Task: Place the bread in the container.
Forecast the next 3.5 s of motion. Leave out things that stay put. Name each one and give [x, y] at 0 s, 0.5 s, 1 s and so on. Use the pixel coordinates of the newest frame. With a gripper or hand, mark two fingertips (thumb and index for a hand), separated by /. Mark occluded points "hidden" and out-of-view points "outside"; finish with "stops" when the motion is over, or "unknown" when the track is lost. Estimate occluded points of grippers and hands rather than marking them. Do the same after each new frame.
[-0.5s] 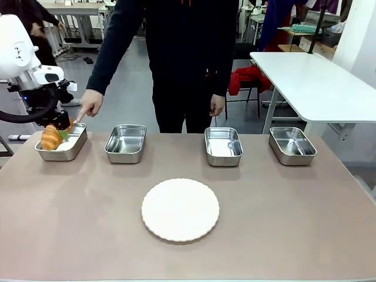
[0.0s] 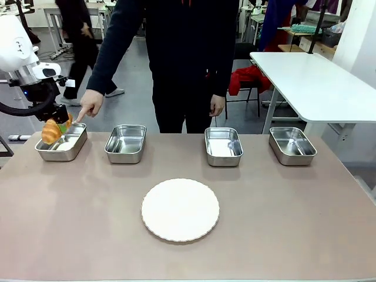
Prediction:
golden croissant bread: [56, 130] [59, 133] [62, 137] [64, 140] [67, 142] stops
human hand on the left: [90, 115]/[77, 122] [90, 115]/[77, 122] [90, 115]/[77, 122] [90, 115]/[77, 122] [90, 115]/[77, 122] [118, 118]/[111, 122] [143, 115]/[140, 117] [153, 113]/[150, 114]
robot's left gripper: [65, 132]/[58, 131] [70, 131]/[59, 130] [72, 130]/[57, 128] [73, 129]/[56, 127] [73, 129]/[56, 127] [70, 122]/[52, 119] [56, 122]/[33, 116] [56, 147]/[30, 139]

